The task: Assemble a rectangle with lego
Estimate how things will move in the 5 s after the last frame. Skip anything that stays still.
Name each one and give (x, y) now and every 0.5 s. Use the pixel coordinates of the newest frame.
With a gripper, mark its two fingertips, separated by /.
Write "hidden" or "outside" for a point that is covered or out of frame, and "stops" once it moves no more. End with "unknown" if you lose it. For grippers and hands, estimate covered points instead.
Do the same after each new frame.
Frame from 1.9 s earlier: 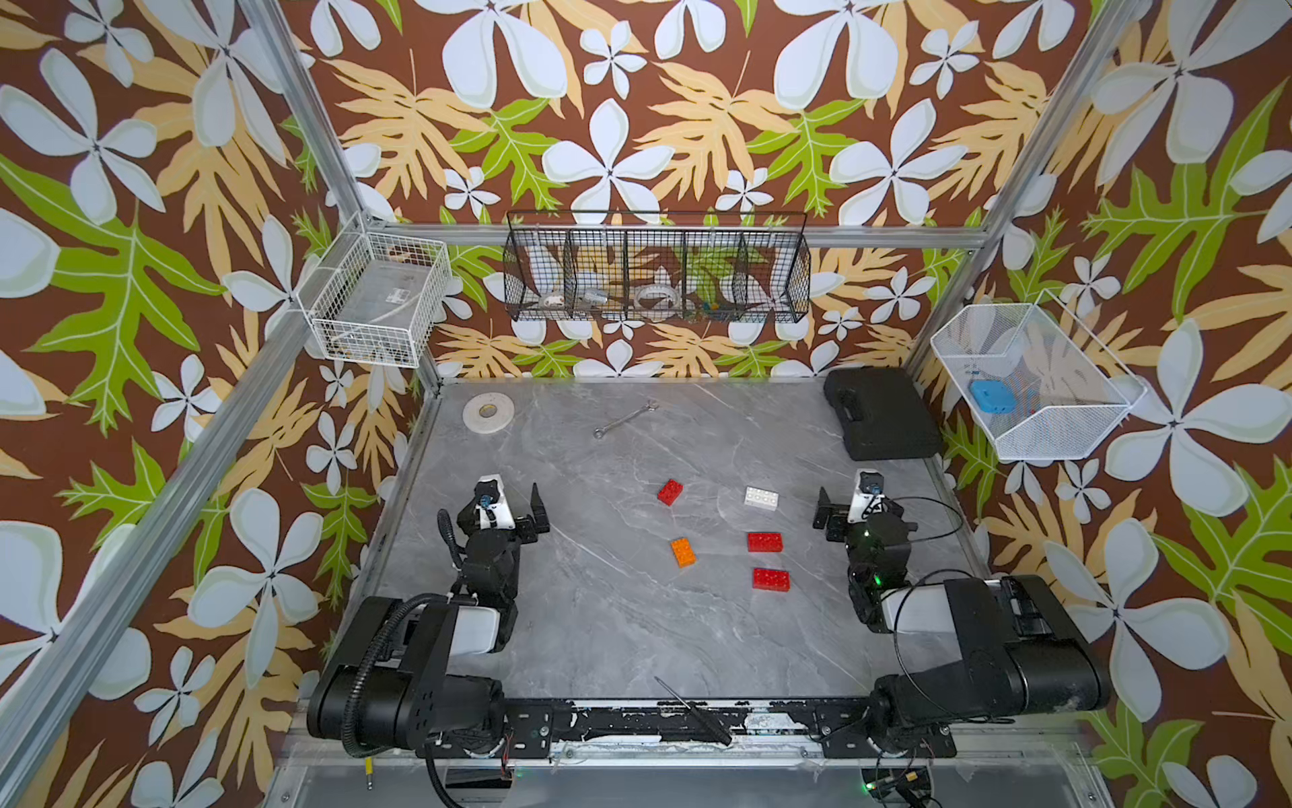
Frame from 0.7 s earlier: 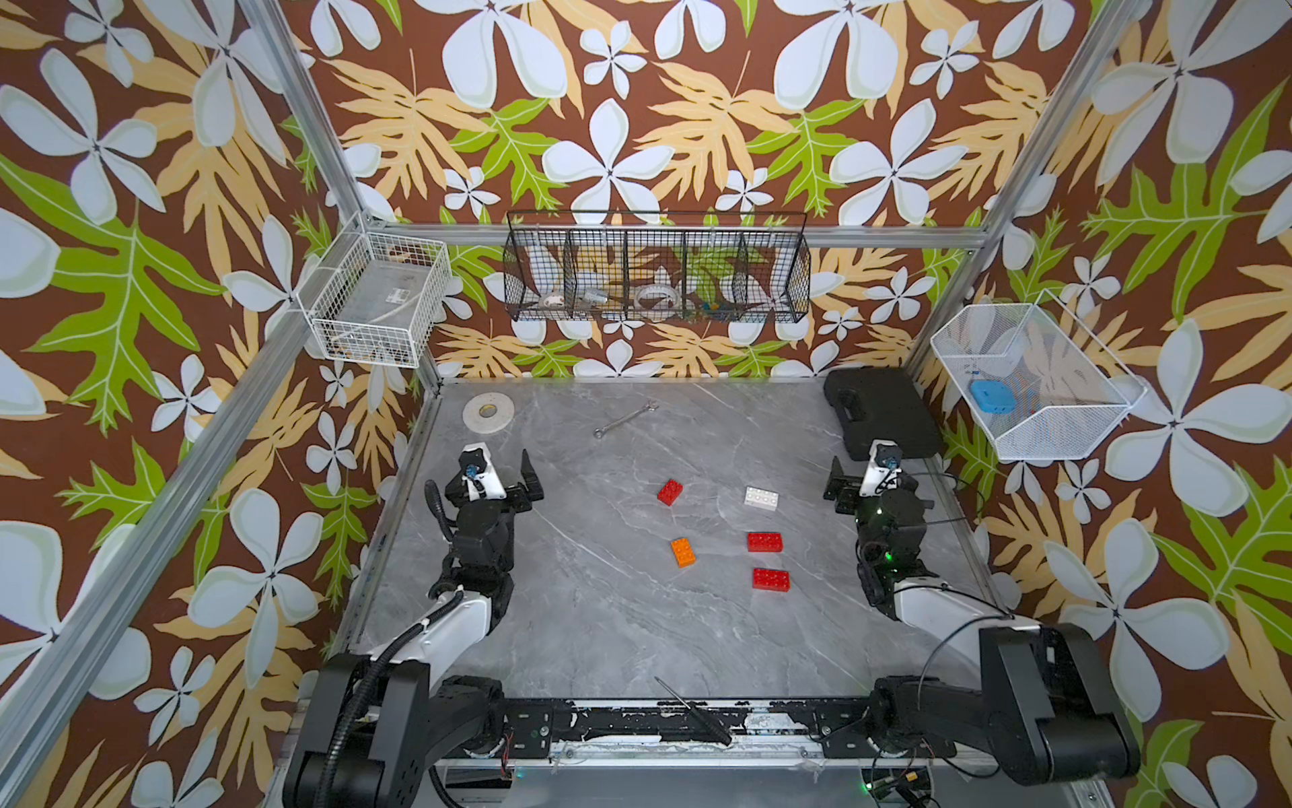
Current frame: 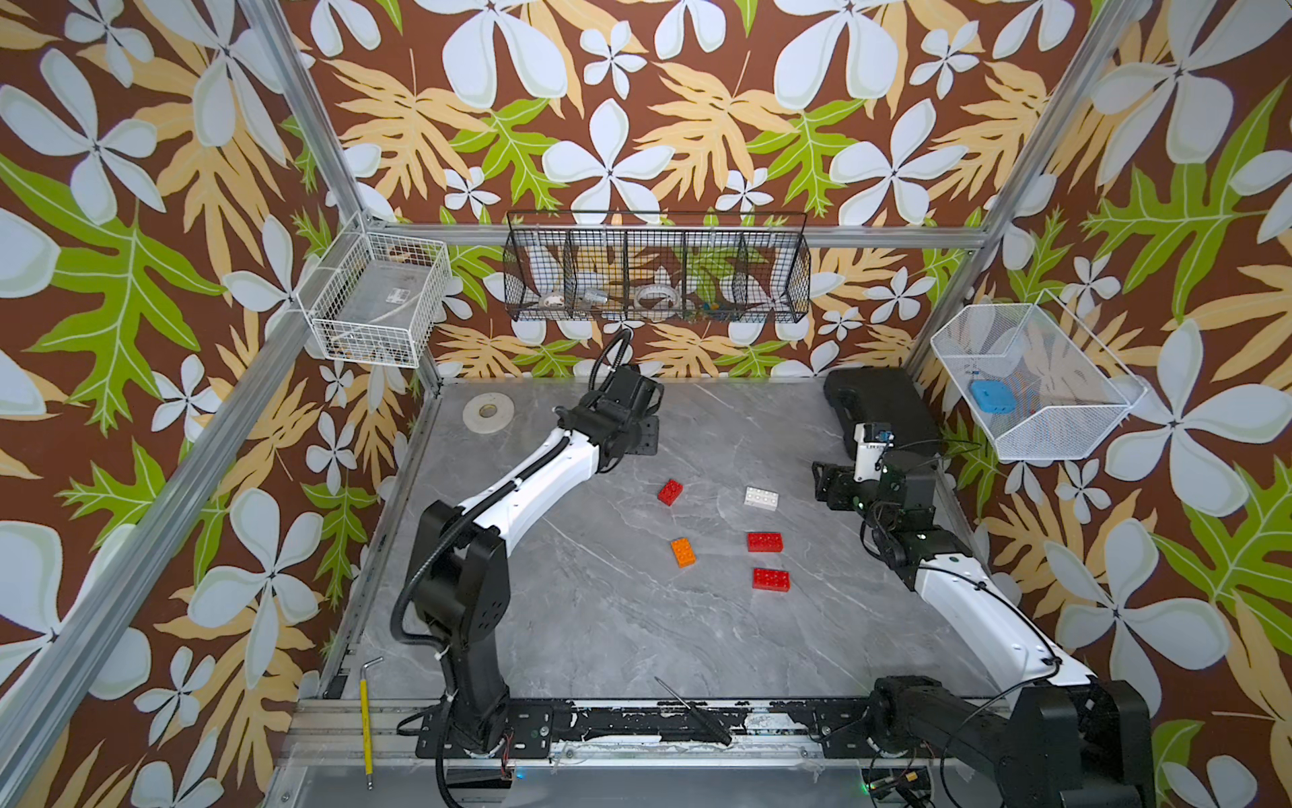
robot's left gripper: (623, 432)/(652, 434) (671, 460)/(699, 471) (656, 475)/(679, 486) (662, 486)/(683, 496) (665, 490)/(681, 498) (664, 493)/(676, 498) (662, 515)/(675, 520) (673, 513)/(686, 517) (672, 514)/(686, 519) (661, 501)/(692, 512) (665, 532)/(695, 532)
robot's right gripper: (816, 465)/(854, 466) (804, 477)/(843, 478) (798, 489)/(835, 488) (796, 490)/(832, 490) stops

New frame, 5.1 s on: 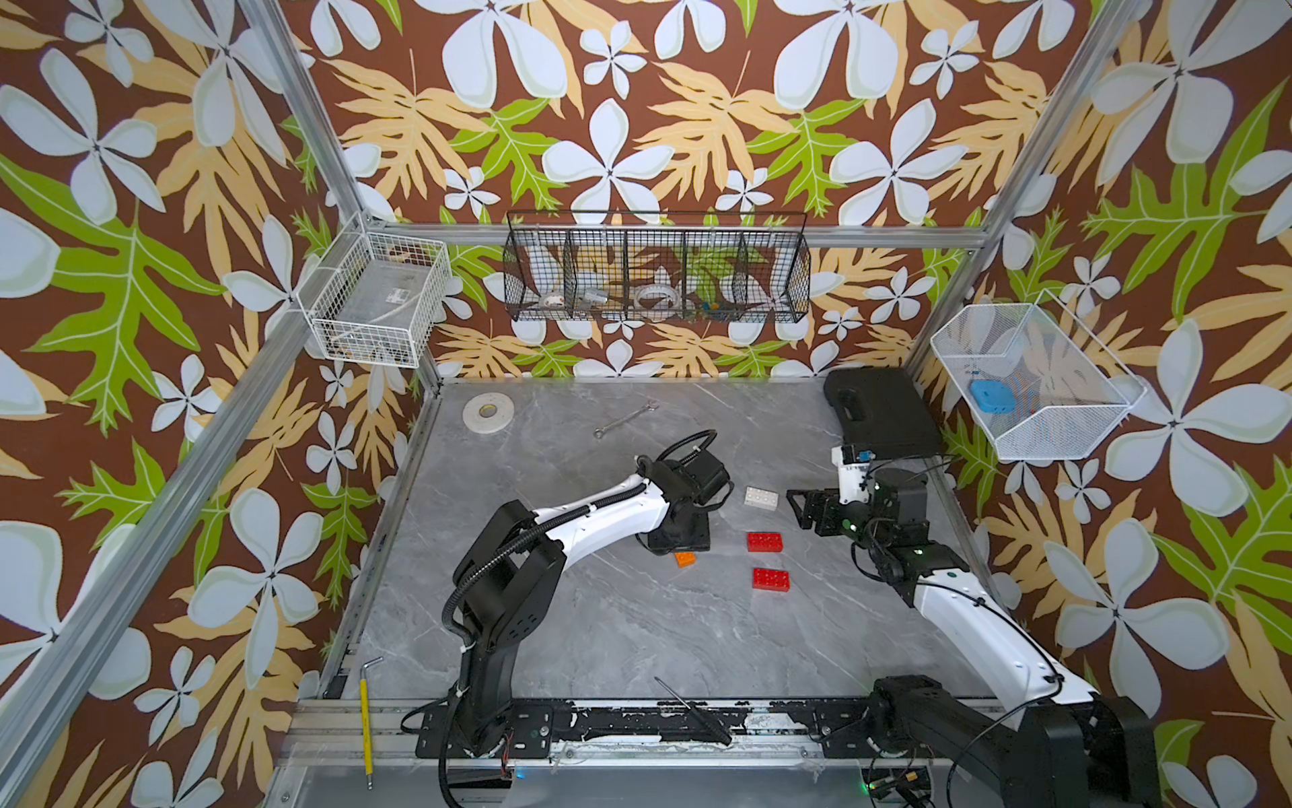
orange lego brick: (682, 551) (682, 551) (684, 551) (682, 551) (680, 548) (665, 538) stops
robot's left gripper: (671, 546)/(698, 545) (680, 552)/(704, 549) (672, 553)/(698, 550) (676, 554)/(693, 552) (673, 549)/(688, 549) (658, 538)/(673, 541) stops

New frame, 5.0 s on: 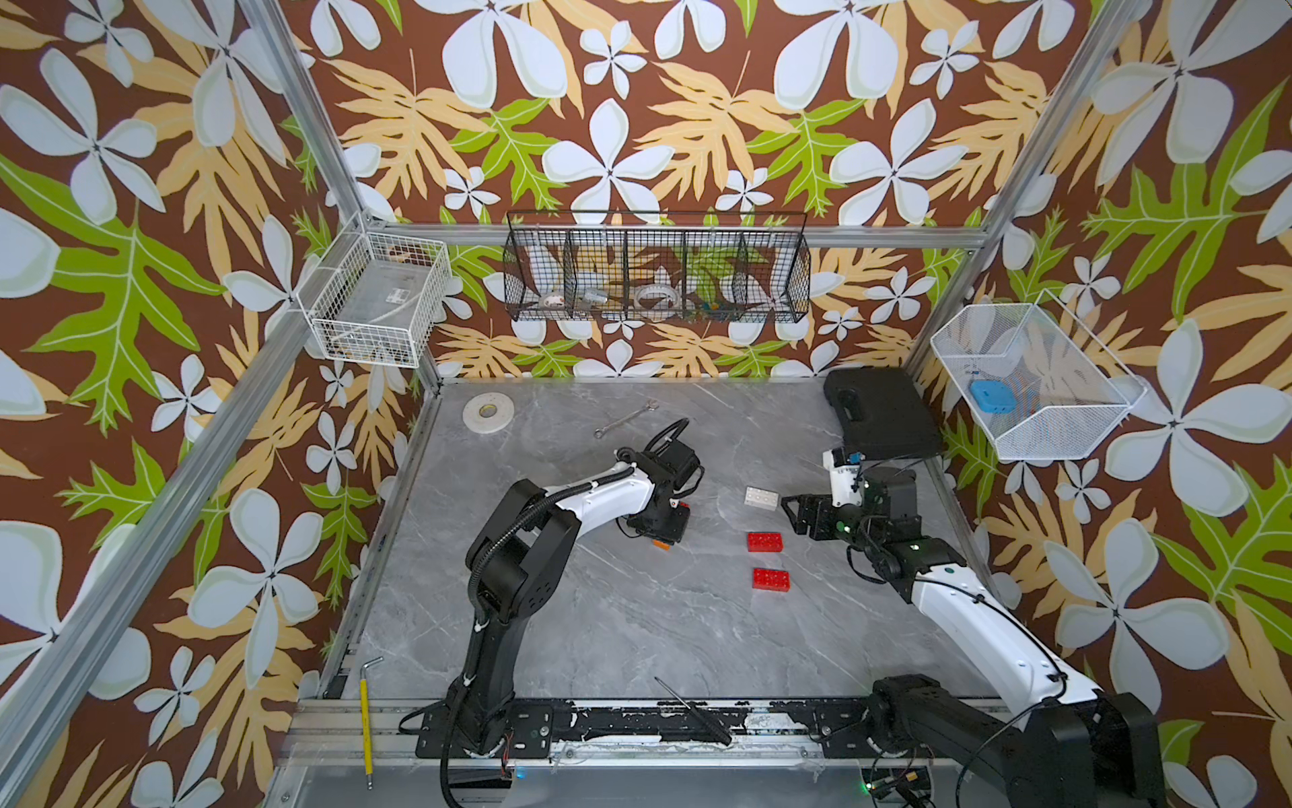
robot's left gripper: (660, 535)/(674, 540) (661, 536)/(674, 540) (662, 535)/(676, 540) (662, 536)/(676, 540) (656, 535)/(679, 542) (651, 515)/(679, 522) (640, 511)/(666, 515) (642, 504)/(664, 506) (639, 520)/(660, 521) stops
robot's right gripper: (783, 501)/(818, 500) (783, 502)/(818, 501) (783, 504)/(817, 503) (783, 504)/(817, 503) (782, 504)/(817, 503) (779, 492)/(815, 487) (728, 509)/(752, 479) (748, 547)/(759, 509) (773, 596)/(777, 558) (766, 591)/(770, 557) (760, 588)/(764, 557)

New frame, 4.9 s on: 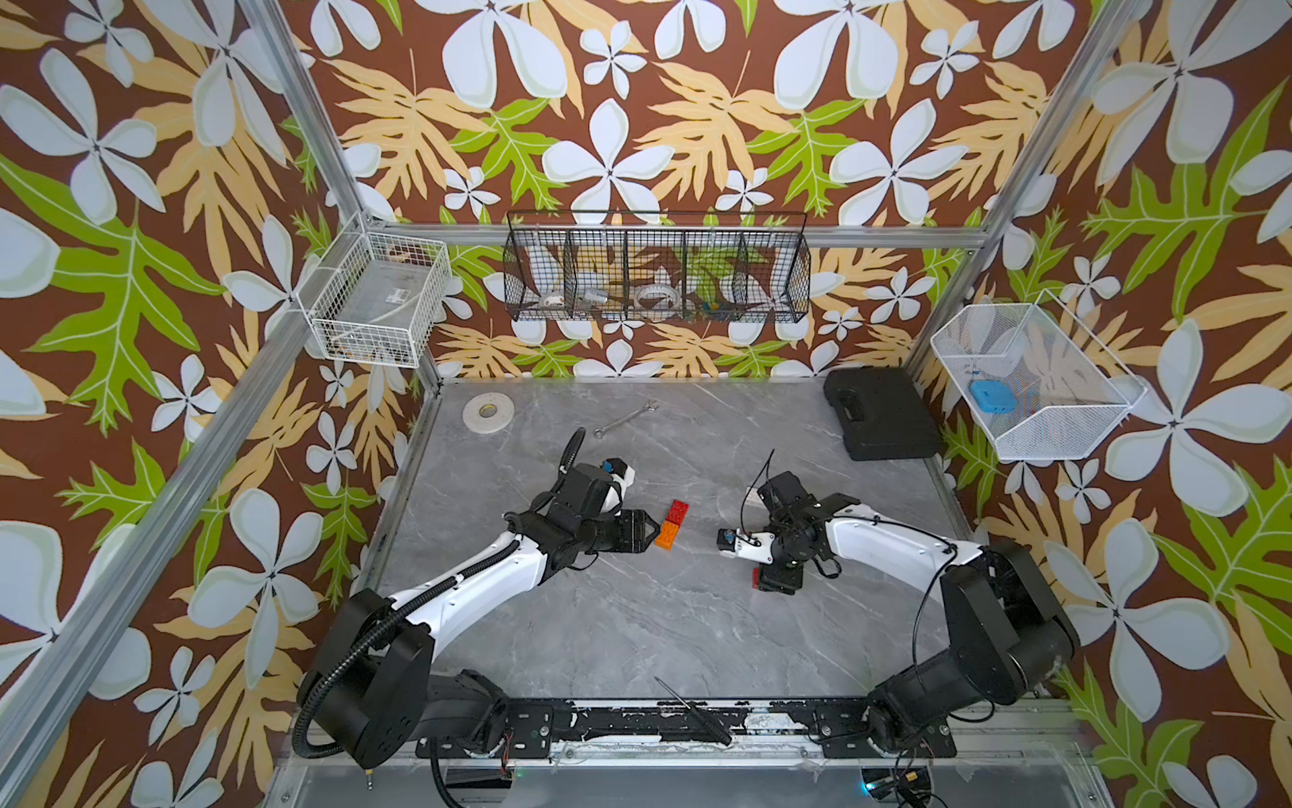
long red lego brick: (771, 578) (771, 578) (771, 578) (771, 578) (771, 578) (771, 578) (770, 576) (740, 512) (688, 498) (684, 519) (683, 525)
robot's left gripper: (637, 530)/(659, 530) (636, 533)/(658, 533) (635, 536)/(657, 536) (635, 538)/(657, 538) (635, 539)/(657, 539) (635, 540)/(657, 540) (635, 540)/(657, 540) (633, 535)/(655, 535) (578, 536)/(600, 531) stops
robot's right gripper: (762, 589)/(765, 557) (764, 593)/(766, 569) (761, 587)/(763, 565) (759, 589)/(762, 567) (760, 587)/(762, 566) (760, 585)/(762, 568) (760, 583)/(762, 570) (737, 515)/(741, 503) (672, 503)/(677, 491) (674, 517)/(680, 507) (669, 524)/(675, 514)

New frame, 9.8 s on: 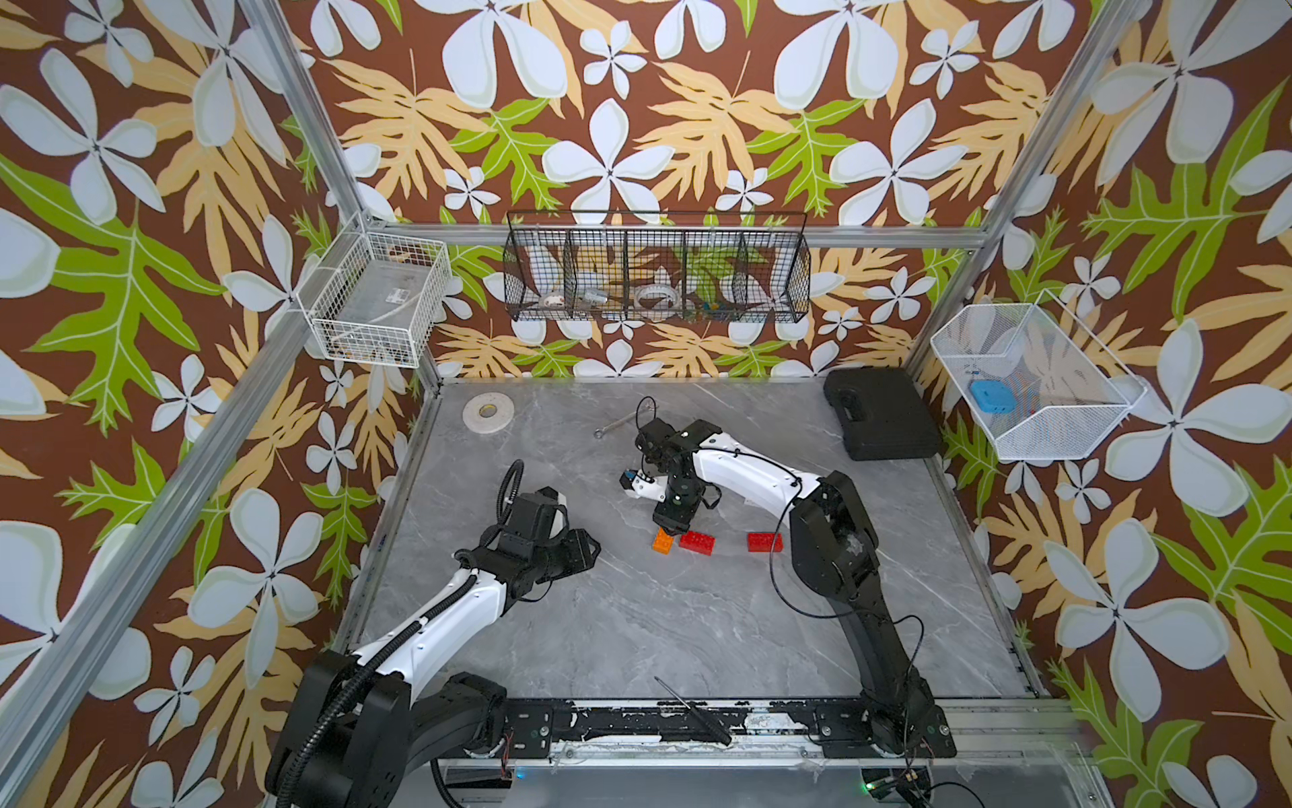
long red lego brick: (697, 541) (697, 543) (697, 543) (698, 542) (694, 544) (697, 538) (701, 524) (703, 514) stops
robot's left gripper: (580, 555)/(599, 548) (619, 572)/(629, 570) (649, 561)/(655, 559) (654, 554)/(660, 553) (654, 552)/(662, 550) (644, 556)/(655, 554) (644, 527)/(654, 525) (644, 519)/(652, 518) (658, 563)/(663, 562) (678, 556)/(682, 555) (678, 554)/(682, 552)
robot's right gripper: (670, 533)/(680, 510) (691, 533)/(702, 510) (694, 551)/(704, 527) (692, 553)/(700, 533) (693, 554)/(699, 540) (696, 545)/(701, 534) (699, 528)/(704, 518) (700, 523)/(706, 513) (702, 512)/(709, 502) stops

